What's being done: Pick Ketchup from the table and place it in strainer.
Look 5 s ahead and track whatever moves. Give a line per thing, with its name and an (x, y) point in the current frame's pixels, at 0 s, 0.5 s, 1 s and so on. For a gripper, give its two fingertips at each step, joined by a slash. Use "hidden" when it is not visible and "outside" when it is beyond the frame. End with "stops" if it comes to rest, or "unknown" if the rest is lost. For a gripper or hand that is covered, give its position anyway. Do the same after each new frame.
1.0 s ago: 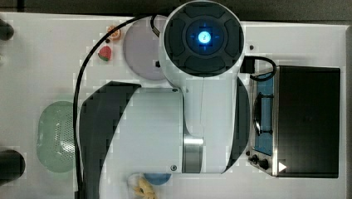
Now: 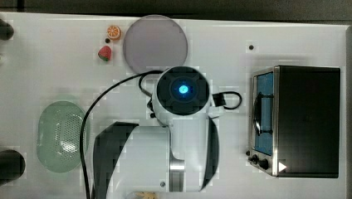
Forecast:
red ketchup bottle: hidden hidden (171, 116) (170, 116) (170, 116) (170, 116) (171, 113) (125, 110) (79, 123) (61, 129) (65, 135)
gripper: (189, 129)/(161, 112) (183, 115)/(155, 114) (182, 118)/(157, 120) (180, 123)/(157, 126) (179, 122)/(162, 123) (180, 124)/(163, 125) (182, 122)/(161, 124) (135, 122)/(113, 126) (83, 137)/(62, 139) (65, 142)/(45, 142) (77, 145)/(50, 142)

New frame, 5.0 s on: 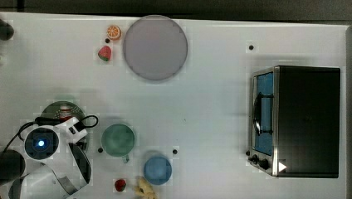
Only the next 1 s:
gripper: (76, 145)/(50, 142) (73, 123)/(44, 118) (120, 95)/(90, 78)

